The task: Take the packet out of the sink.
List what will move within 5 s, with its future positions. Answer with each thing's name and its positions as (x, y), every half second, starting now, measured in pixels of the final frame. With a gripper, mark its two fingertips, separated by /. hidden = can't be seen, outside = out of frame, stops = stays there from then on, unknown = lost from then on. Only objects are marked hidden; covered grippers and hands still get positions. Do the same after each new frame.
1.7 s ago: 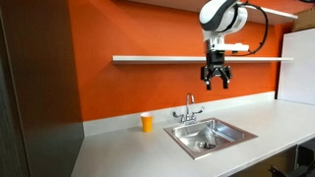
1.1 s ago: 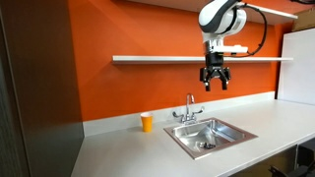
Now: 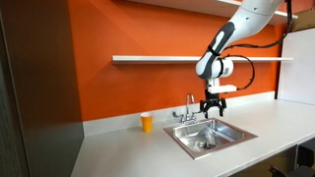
gripper: (221, 116)/(208, 118) (219, 119)/(206, 121) (217, 125)/(205, 127) (218, 129)/(206, 132) (217, 133)/(206, 136) (217, 138)/(205, 142) (217, 139)/(205, 142) (217, 139)/(206, 142) (217, 139)/(207, 143) (219, 140)/(211, 145) (218, 142)/(212, 148)

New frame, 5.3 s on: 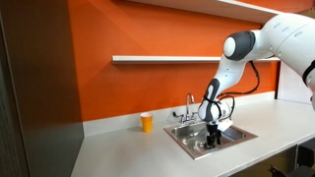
dark snack bar packet: (214, 147) (214, 147) (215, 148) (215, 147) (215, 146) (216, 139) (215, 134) (212, 130) (204, 126) (191, 127) (179, 131)
gripper: (219, 144)/(213, 150) (219, 146)/(214, 152) (218, 148)/(216, 150) (218, 148)/(216, 150) (218, 146)/(216, 148) (218, 140)/(216, 142) (216, 134)/(214, 135) (213, 130)/(211, 132) (205, 126)/(204, 128) (192, 126)/(190, 129) (178, 128)/(177, 131)

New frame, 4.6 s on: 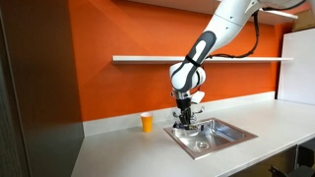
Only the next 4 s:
dark snack bar packet: (188, 127) (177, 133) (166, 138) (157, 144) (156, 149) stops
gripper: (189, 126)/(188, 129) (175, 129)/(174, 132) (163, 136)/(162, 139) (158, 144)/(157, 147) (156, 148)/(155, 151) (157, 143)/(154, 150) (162, 134)/(158, 142) (173, 128)/(169, 135) (191, 127)/(183, 133)

